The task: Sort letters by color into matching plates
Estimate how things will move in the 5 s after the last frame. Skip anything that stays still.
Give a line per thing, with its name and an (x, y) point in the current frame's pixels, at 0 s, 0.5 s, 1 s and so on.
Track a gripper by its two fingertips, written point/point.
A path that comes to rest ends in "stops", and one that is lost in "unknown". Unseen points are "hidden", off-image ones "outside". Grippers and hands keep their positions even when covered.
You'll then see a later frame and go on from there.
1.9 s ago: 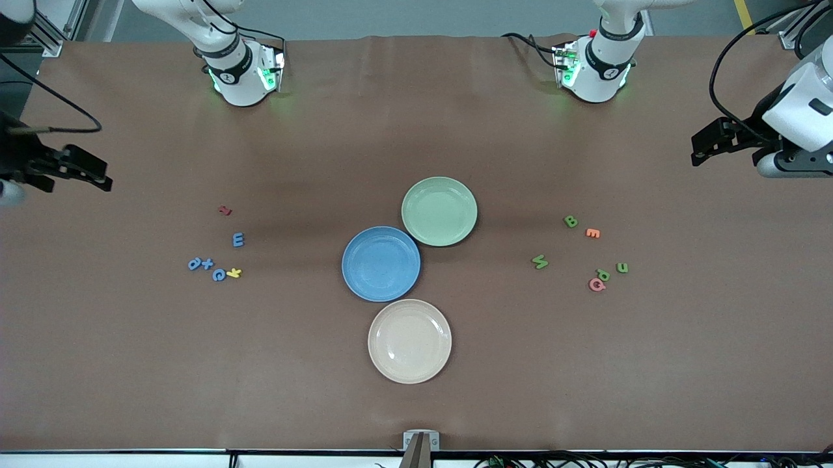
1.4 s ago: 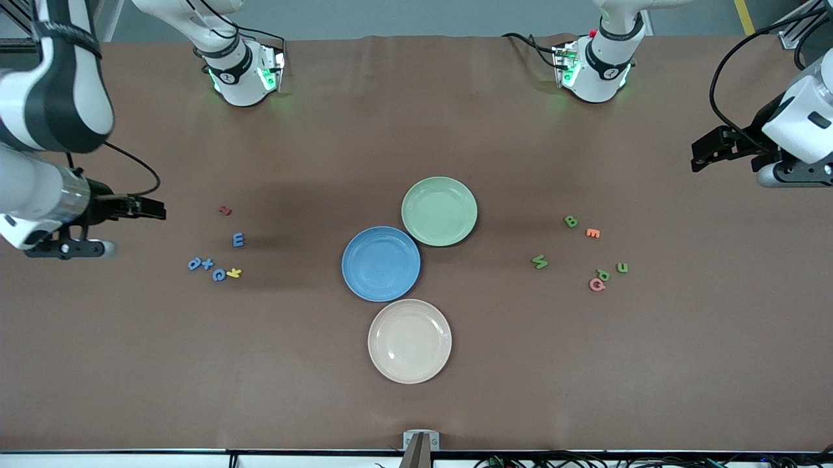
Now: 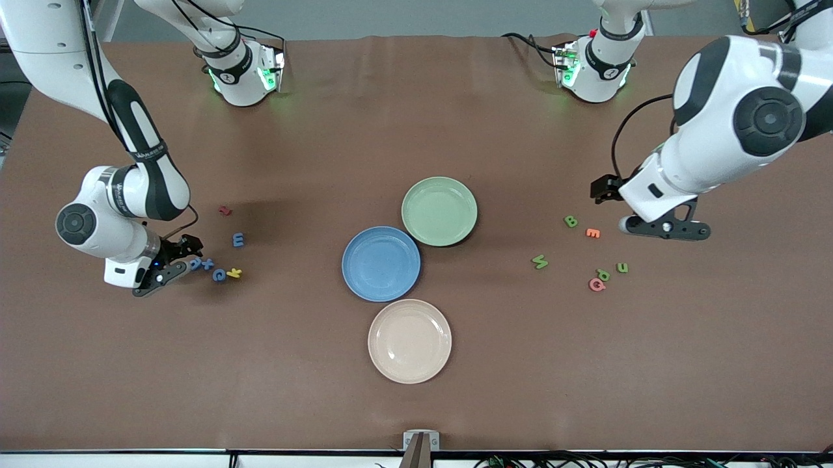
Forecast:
robot's left gripper: (599, 200)/(645, 204) (563, 206)/(605, 214) (534, 212)/(573, 218) (524, 224)/(557, 228) (544, 250)/(571, 243) (536, 261)/(559, 249) (534, 264)/(553, 254) (532, 266)/(550, 255) (532, 266)/(547, 257) (535, 271)/(546, 265) (519, 262)/(530, 256)
robot's right gripper: (167, 273)/(198, 255) (178, 270)/(200, 256) (184, 271)/(204, 257) (187, 269)/(199, 261) (183, 265)/(194, 257) (222, 245)/(236, 240) (315, 239)/(328, 238) (358, 253)/(371, 254) (360, 256)/(373, 257) (338, 244)/(371, 250) (217, 244)/(257, 243)

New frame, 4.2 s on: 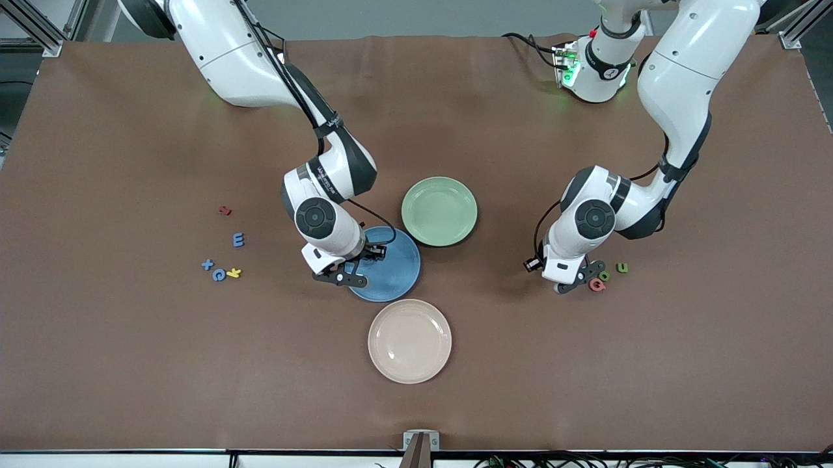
robot's left gripper: (533, 266)/(544, 260) (537, 273)/(548, 266) (496, 250)/(508, 244) (443, 209)/(454, 203) (440, 211)/(460, 201) (497, 252)/(528, 237) (535, 254)/(565, 239) (563, 248)/(588, 233) (561, 233)/(583, 216) (554, 227)/(574, 211) (563, 229)/(579, 215)
robot's right gripper: (357, 254)/(376, 257) (300, 239)/(337, 243) (186, 249)/(226, 246) (174, 268)/(211, 263) (179, 268)/(213, 261) (187, 269)/(215, 261) (194, 268)/(218, 260) (197, 267)/(217, 260) (201, 266)/(212, 262) (201, 264)/(212, 260) (225, 256)/(237, 253)

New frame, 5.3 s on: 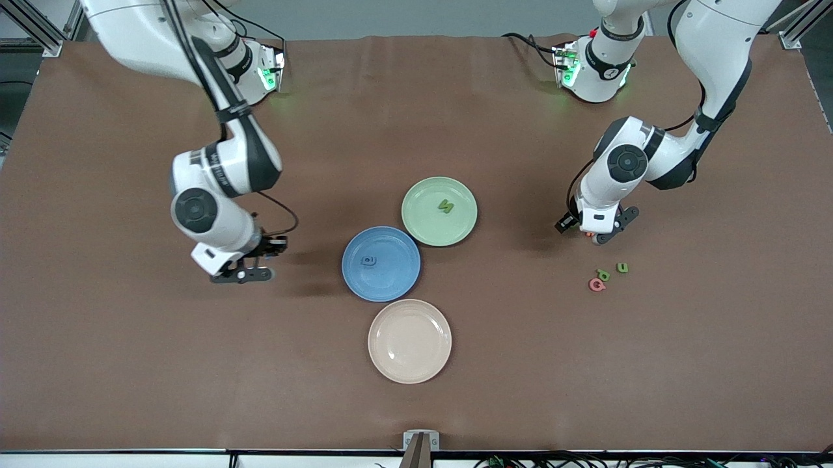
robot's left gripper: (562, 229)/(578, 215) (565, 229)/(579, 217) (566, 228)/(573, 222) (544, 232)/(552, 226) (523, 235)/(532, 229) (472, 217)/(482, 212) (455, 215)/(464, 210) (451, 216)/(461, 211) (449, 231)/(478, 216) (509, 270)/(541, 254) (558, 281)/(592, 271)
robot's right gripper: (263, 252)/(275, 252) (358, 233)/(370, 236) (372, 241)/(383, 243) (364, 239)/(389, 244) (291, 218)/(329, 224) (207, 219)/(246, 218) (211, 234)/(246, 227) (205, 244)/(238, 236) (217, 244)/(243, 236) (223, 244)/(246, 237) (227, 243)/(246, 237)

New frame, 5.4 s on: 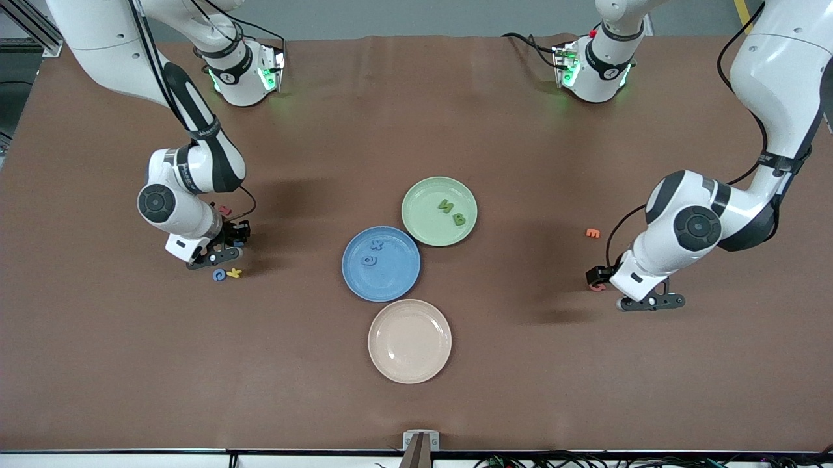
blue letter E: (238, 239) (238, 239) hidden hidden hidden (394, 255) stops
robot's left gripper: (594, 284)/(630, 281) (604, 282)/(639, 286) (606, 271)/(638, 281) (599, 267)/(626, 278) (593, 268)/(618, 279) (593, 270)/(615, 280) (598, 274)/(610, 280) (598, 278)/(610, 284) (591, 279)/(605, 285) (571, 275)/(585, 280) (545, 268)/(559, 271)
robot's right gripper: (230, 242)/(244, 238) (232, 242)/(241, 239) (252, 234)/(262, 233) (322, 225)/(332, 227) (376, 240)/(386, 243) (385, 247)/(396, 250) (355, 242)/(388, 251) (236, 248)/(274, 246) (185, 282)/(218, 260) (191, 298)/(211, 266) (199, 292)/(214, 262)

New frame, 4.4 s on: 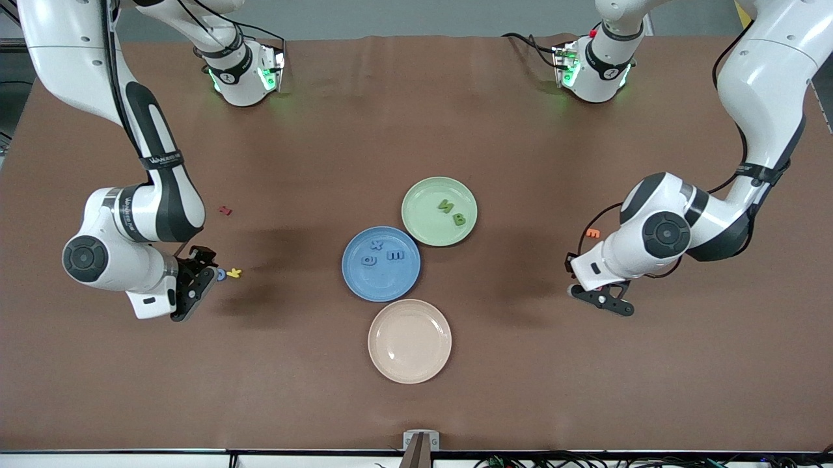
round blue letter G: (219, 274) (219, 274) (219, 274) hidden hidden hidden hidden hidden hidden hidden (385, 284)
robot's left gripper: (575, 276)/(588, 281) (549, 269)/(563, 273) (522, 260)/(536, 262) (501, 250)/(515, 251) (484, 243)/(498, 243) (461, 228)/(474, 227) (443, 211)/(455, 209) (436, 206)/(455, 201) (445, 226)/(477, 216) (497, 254)/(531, 244) (552, 265)/(584, 259)
robot's right gripper: (191, 297)/(213, 266) (197, 293)/(212, 262) (207, 291)/(220, 263) (212, 291)/(223, 266) (214, 287)/(220, 274) (213, 288)/(219, 276) (213, 284)/(221, 272) (291, 255)/(304, 248) (363, 247)/(376, 246) (380, 268)/(393, 268) (381, 278)/(393, 279)

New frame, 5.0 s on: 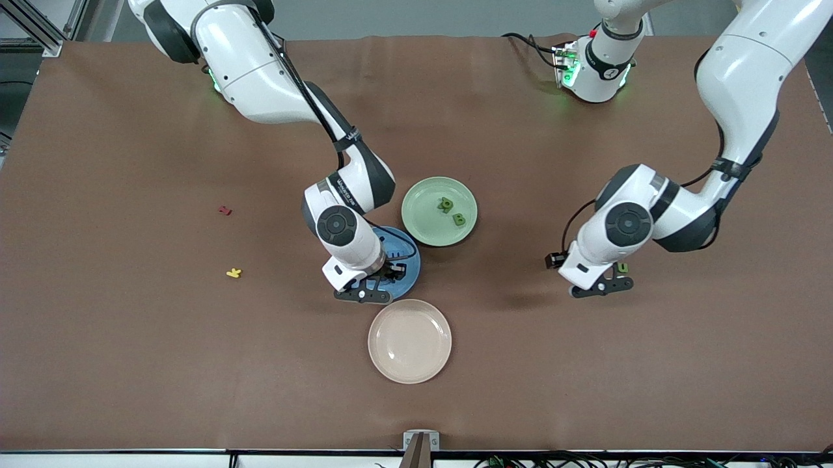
green letter u: (622, 268) hidden hidden hidden hidden hidden hidden hidden hidden (590, 270) hidden
robot's left gripper: (556, 265)/(588, 260) (588, 266)/(617, 265) (604, 265)/(631, 264) (609, 266)/(633, 266) (614, 268)/(636, 267) (614, 267)/(635, 266) (614, 267)/(632, 266) (618, 268)/(628, 268) (605, 274)/(615, 275) (560, 262)/(570, 262) (496, 236)/(506, 235)
robot's right gripper: (380, 278)/(393, 279) (372, 279)/(402, 280) (325, 228)/(366, 232) (200, 170)/(244, 170) (104, 171)/(150, 169) (52, 163)/(103, 161) (37, 161)/(90, 160) (32, 166)/(85, 165) (33, 178)/(86, 177) stops

